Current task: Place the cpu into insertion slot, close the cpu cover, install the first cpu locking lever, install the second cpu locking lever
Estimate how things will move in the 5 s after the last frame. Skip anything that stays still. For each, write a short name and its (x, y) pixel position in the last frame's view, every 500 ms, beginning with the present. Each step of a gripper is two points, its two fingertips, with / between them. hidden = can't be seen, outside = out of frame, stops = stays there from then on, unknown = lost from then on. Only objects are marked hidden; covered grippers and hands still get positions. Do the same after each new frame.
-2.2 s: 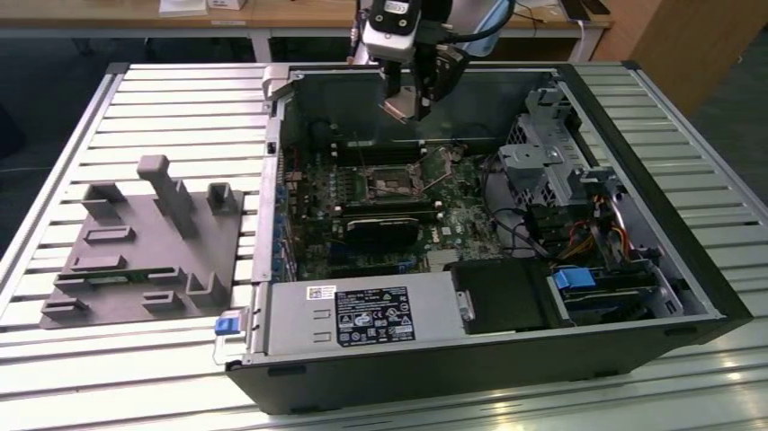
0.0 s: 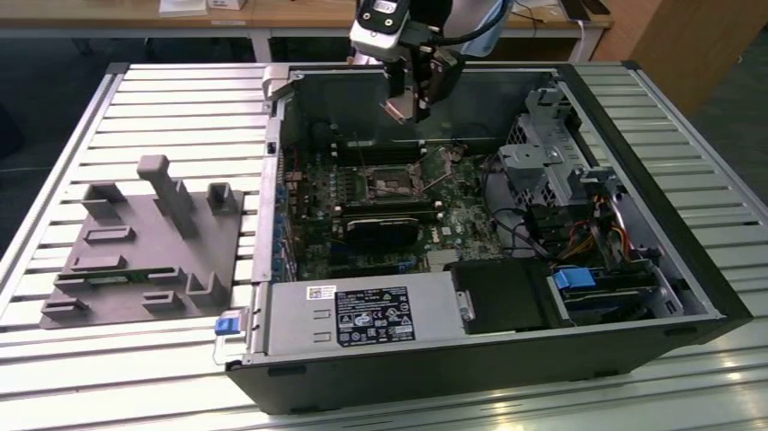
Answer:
silver cpu chip: (404, 105) (404, 107) (404, 108) (404, 109) (405, 111) (406, 113) (404, 115) (402, 117) stops
gripper: (417, 130)/(397, 110) (417, 131)/(398, 110) (416, 133)/(400, 111) (415, 135)/(401, 112) (415, 136)/(403, 114) (413, 138)/(403, 115) (411, 140)/(402, 117) (409, 142)/(400, 119) stops

